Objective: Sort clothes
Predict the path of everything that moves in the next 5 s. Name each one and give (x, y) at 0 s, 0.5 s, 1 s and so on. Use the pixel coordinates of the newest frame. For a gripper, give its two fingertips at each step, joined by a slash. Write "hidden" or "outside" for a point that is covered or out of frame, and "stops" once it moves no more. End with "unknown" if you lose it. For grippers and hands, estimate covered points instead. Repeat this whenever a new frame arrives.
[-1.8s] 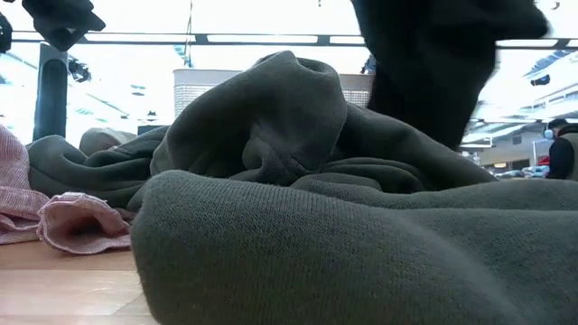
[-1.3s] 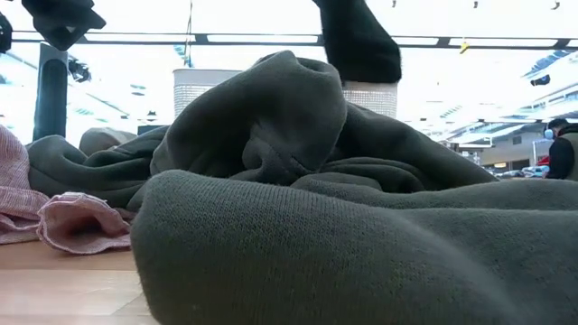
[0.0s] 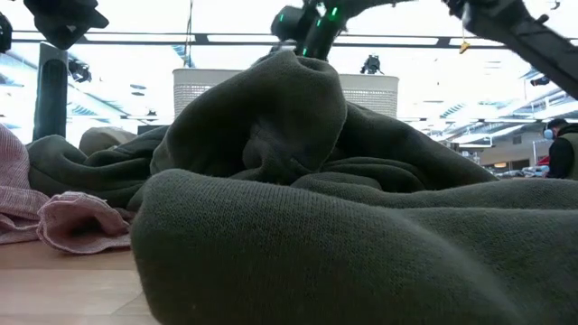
pink shirt: (38, 200) (38, 200) (38, 200) (38, 200) (38, 200) (41, 205) (48, 204) (46, 189) (64, 143) (100, 113) (132, 101)
olive green sweatshirt: (321, 209) (321, 209) (321, 209) (321, 209) (321, 209) (321, 209) (321, 209) (321, 209) (328, 204) stops
robot's left gripper: (106, 22)/(95, 4) (107, 17)/outside (118, 18)/outside (74, 39)/(62, 15) outside outside outside outside outside outside outside
robot's right gripper: (285, 117)/(287, 118) (282, 173)/(290, 175) (283, 122)/(299, 131) (296, 27)/(311, 46) outside outside outside outside/(511, 13) (539, 35)/(538, 36) (536, 70)/(535, 70) (547, 92)/(547, 92)

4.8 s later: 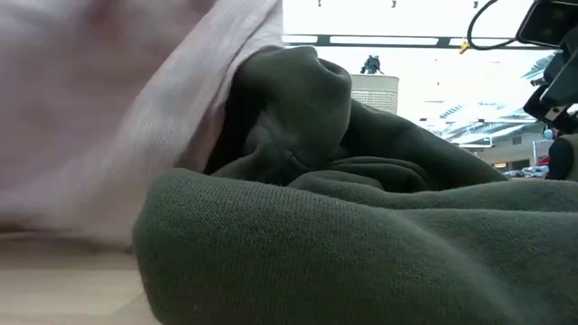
pink shirt: (122, 108) (154, 86) (218, 78) (246, 83) (238, 103) (226, 107) stops
olive green sweatshirt: (331, 204) (329, 207) (325, 207) (316, 211) stops
robot's left gripper: outside outside outside outside (299, 95)/(299, 95) (299, 177)/(300, 177) (299, 173)/(307, 172) (303, 118)/(311, 115) (272, 71)/(279, 65) outside (194, 8)/(203, 1)
robot's right gripper: (548, 102)/(548, 102) (544, 78)/(544, 78) (515, 82)/(514, 83) (466, 100)/(466, 100) (442, 103)/(442, 103) (435, 97)/(435, 98) (435, 97)/(435, 97) (437, 94)/(438, 95) (438, 92)/(438, 92) (440, 91)/(440, 91) (440, 84)/(440, 85)

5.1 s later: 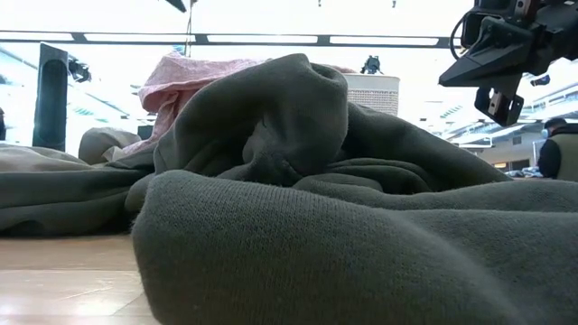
pink shirt: (226, 107) (227, 107) (229, 107) (231, 107) (239, 95) (249, 72) (273, 77) hidden hidden hidden hidden
robot's left gripper: (185, 14)/(196, 5) (148, 56)/(158, 45) (148, 117)/(157, 111) (162, 141)/(169, 139) (170, 89)/(170, 89) (207, 5)/(207, 5) (278, 20)/(278, 20) (313, 74)/(313, 74) (319, 147)/(319, 147) (321, 177)/(322, 177) (312, 132)/(316, 129)
robot's right gripper: (441, 82)/(441, 83) (442, 82)/(442, 83) (442, 83)/(442, 83) (441, 83)/(441, 83) (441, 83)/(441, 83) (441, 83)/(441, 84) (441, 82)/(441, 83) (436, 84)/(436, 84) (423, 90)/(423, 90) (418, 92)/(419, 93) (418, 91)/(419, 93)

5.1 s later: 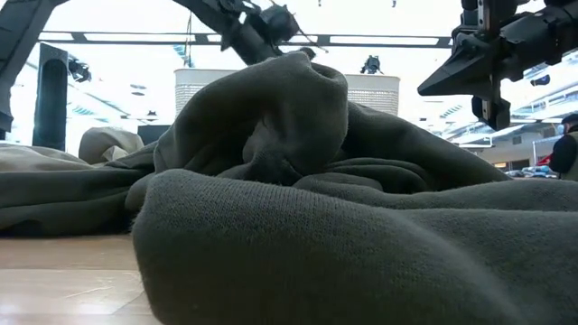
olive green sweatshirt: (316, 211) (316, 211) (316, 211) (316, 211) (316, 211) (316, 211) (307, 209) (284, 190) (297, 175) (348, 135) (310, 97)
robot's left gripper: (309, 118)/(313, 114) (287, 38)/(290, 30) (236, 3)/outside (191, 33)/(196, 25) (129, 126)/(128, 124) (123, 203)/(123, 203) (201, 203)/(201, 203) (271, 177)/(271, 177) (300, 101)/(300, 101) (317, 8)/(317, 8) outside
robot's right gripper: (419, 90)/(420, 92) (432, 84)/(432, 85) (441, 67)/(441, 67) (469, 56)/(468, 56) (509, 116)/(509, 116) (437, 181)/(437, 181) (341, 206)/(341, 206) (283, 145)/(283, 145) (312, 69)/(312, 69) outside outside

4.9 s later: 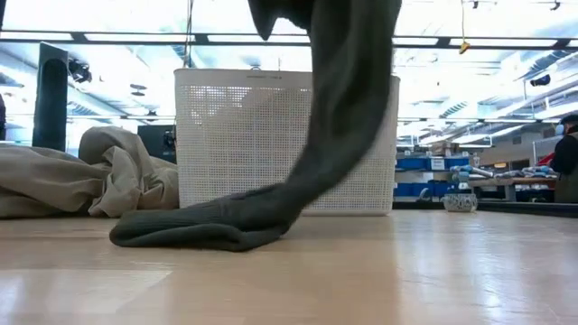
olive green sweatshirt: (312, 99) (304, 88) (303, 99) (304, 117) (304, 120) (304, 120) (305, 129) (305, 137) stops
robot's left gripper: outside outside (269, 72)/(269, 72) (260, 130)/(260, 130) (245, 113)/(245, 113) (270, 64)/(270, 64) (268, 124)/(268, 124) (256, 151)/(256, 151) (256, 86)/(256, 86) (215, 27)/(215, 27) (190, 23)/(190, 23)
robot's right gripper: outside outside (291, 55)/(291, 55) (296, 117)/(296, 117) (327, 96)/(327, 96) (309, 43)/(309, 43) (295, 111)/(295, 111) (307, 144)/(307, 144) (332, 77)/(332, 77) (384, 41)/(384, 41) (454, 35)/(454, 35)

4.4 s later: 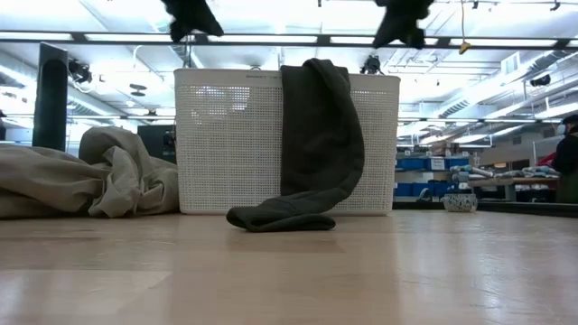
olive green sweatshirt: (305, 137) (305, 137) (305, 137) (305, 137) (305, 137) (291, 139) (290, 133) (306, 93) (306, 78) (299, 89) (296, 112)
robot's left gripper: (223, 36)/(223, 36) (194, 20)/(194, 20) (191, 28)/(191, 28) (179, 23)/(179, 23) (142, 17)/(142, 17) (120, 30)/(120, 30) (122, 33)/(122, 33) (140, 40)/(140, 40) (138, 76)/(138, 76) (136, 53)/(136, 53) (140, 10)/(140, 10)
robot's right gripper: (373, 46)/(373, 46) (442, 29)/(442, 29) (459, 73)/(458, 77) (397, 144)/(403, 161) (341, 185)/(356, 207) (274, 200)/(291, 215) (271, 153)/(271, 153) (329, 35)/(329, 35) outside (298, 14)/(298, 14) (291, 124)/(291, 124)

